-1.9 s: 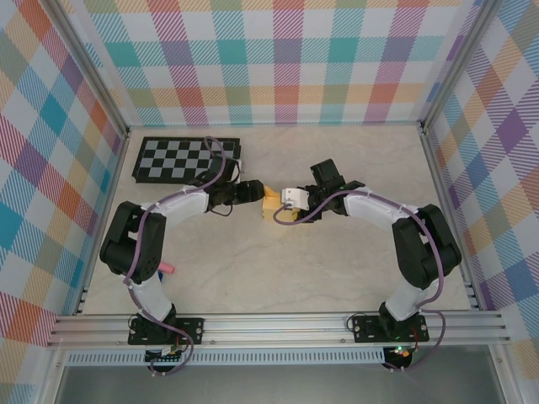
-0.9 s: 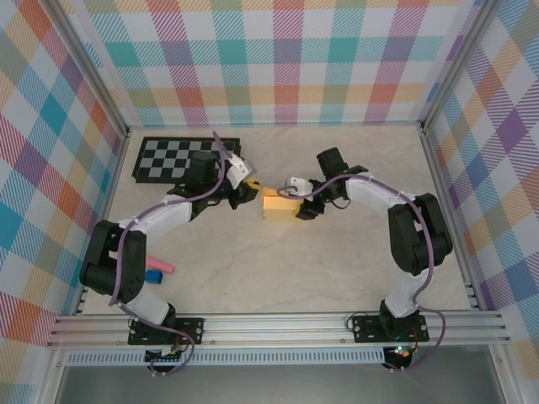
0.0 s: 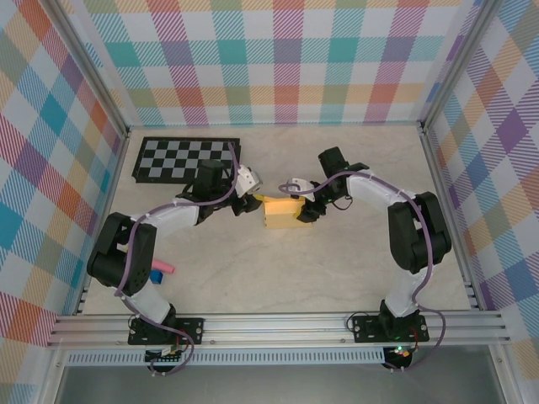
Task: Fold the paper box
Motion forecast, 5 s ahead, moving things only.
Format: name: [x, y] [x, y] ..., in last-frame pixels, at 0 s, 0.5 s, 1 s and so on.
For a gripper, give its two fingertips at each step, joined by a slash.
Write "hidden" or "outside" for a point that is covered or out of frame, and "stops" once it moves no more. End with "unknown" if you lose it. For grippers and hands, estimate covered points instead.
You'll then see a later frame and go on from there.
robot's left gripper: [260, 189]/[264, 199] [264, 190]/[268, 201] [264, 191]/[268, 202] [263, 194]/[267, 206] [263, 205]/[266, 218] [262, 208]/[264, 219] [261, 210]/[263, 221] [247, 204]/[250, 215] [255, 183]/[259, 193] [259, 186]/[262, 195] [259, 189]/[262, 198]

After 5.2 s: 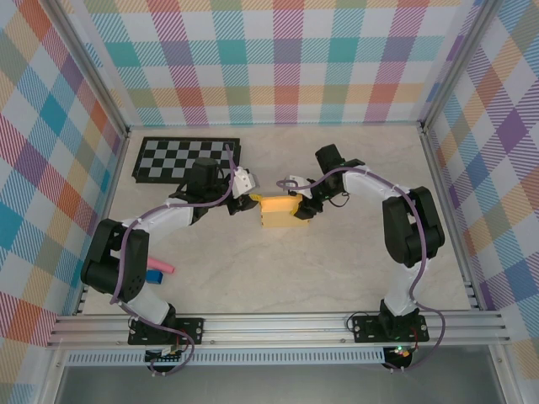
robot's left gripper: [258, 189]/[261, 198] [252, 202]/[255, 212] [254, 200]/[257, 210] [255, 196]/[259, 206] [258, 195]/[262, 206] [255, 198]/[259, 209] [252, 195]/[256, 207] [251, 185]/[256, 196] [259, 180]/[264, 191] [262, 188]/[265, 199] [261, 199]/[264, 208]

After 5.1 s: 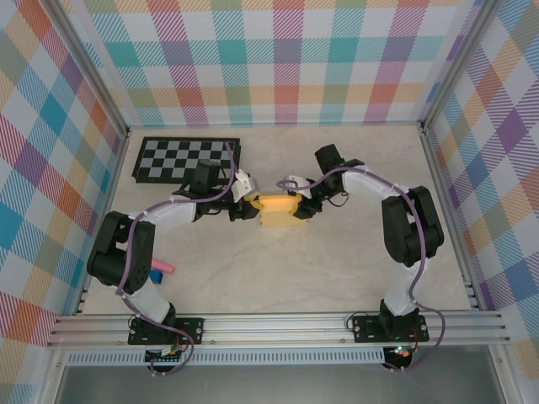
robot's left gripper: [261, 199]/[264, 209] [264, 199]/[266, 213] [262, 192]/[266, 219] [260, 193]/[263, 222] [259, 198]/[261, 224] [245, 185]/[252, 211] [253, 184]/[259, 210] [258, 188]/[262, 213] [253, 189]/[257, 214] [254, 180]/[258, 204] [256, 183]/[260, 207]

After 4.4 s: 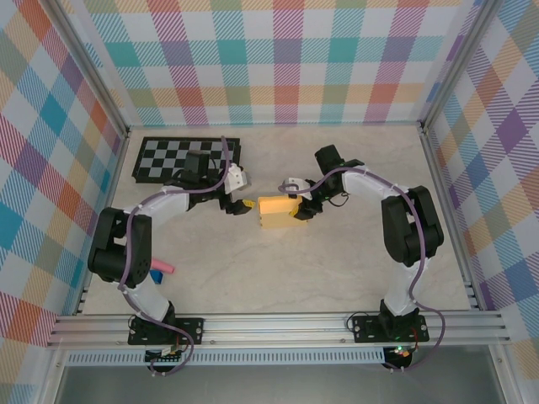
robot's left gripper: [251, 179]/[255, 203] [256, 182]/[260, 206] [260, 194]/[261, 214] [263, 203]/[263, 219] stops
robot's right gripper: [291, 216]/[289, 204] [291, 216]/[289, 204] [291, 216]/[289, 204] [291, 216]/[289, 204] [290, 219]/[290, 200] [311, 177]/[332, 168] [316, 181]/[328, 192] [304, 193]/[313, 200] [302, 195]/[311, 201] [304, 198]/[311, 202] [304, 203]/[308, 206]

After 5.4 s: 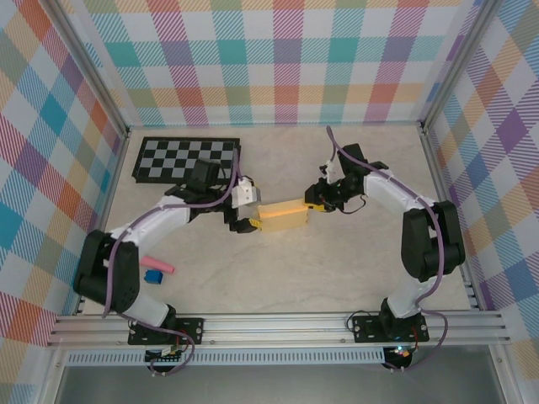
robot's left gripper: [257, 192]/[260, 222] [206, 184]/[234, 184] [234, 215]/[258, 203] [249, 218]/[270, 204] [257, 213]/[277, 198] [246, 214]/[268, 199] [253, 210]/[273, 195] [256, 208]/[275, 192] [257, 207]/[276, 189] [260, 209]/[276, 188] [249, 204]/[269, 188]
robot's right gripper: [304, 203]/[309, 206] [302, 200]/[312, 205] [297, 190]/[311, 198] [294, 196]/[308, 205] [293, 197]/[307, 206] [293, 196]/[307, 205] [293, 196]/[307, 205] [293, 199]/[305, 207] stops

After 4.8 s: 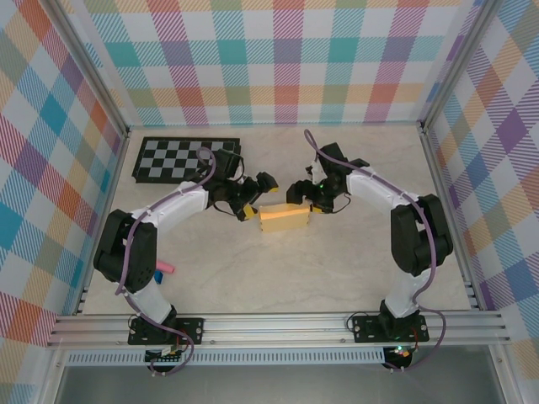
yellow paper box: [284, 217] [284, 217] [284, 218] [286, 220] [289, 221] [293, 221] stops
robot's left gripper: [258, 211]/[276, 191] [233, 191]/[254, 193] [245, 207]/[256, 231] [263, 209]/[268, 231] [273, 210]/[277, 227] [273, 211]/[276, 228] [257, 194]/[267, 215] [244, 196]/[258, 197] [242, 205]/[256, 200] [245, 211]/[260, 206] [246, 215]/[261, 209]
robot's right gripper: [288, 203]/[308, 209] [299, 193]/[317, 186] [287, 219]/[284, 197] [283, 217]/[281, 202] [287, 213]/[287, 206] [292, 214]/[291, 210] [292, 211]/[292, 208] [294, 213]/[294, 204] [292, 215]/[291, 194] [287, 232]/[283, 204] [285, 235]/[281, 209]

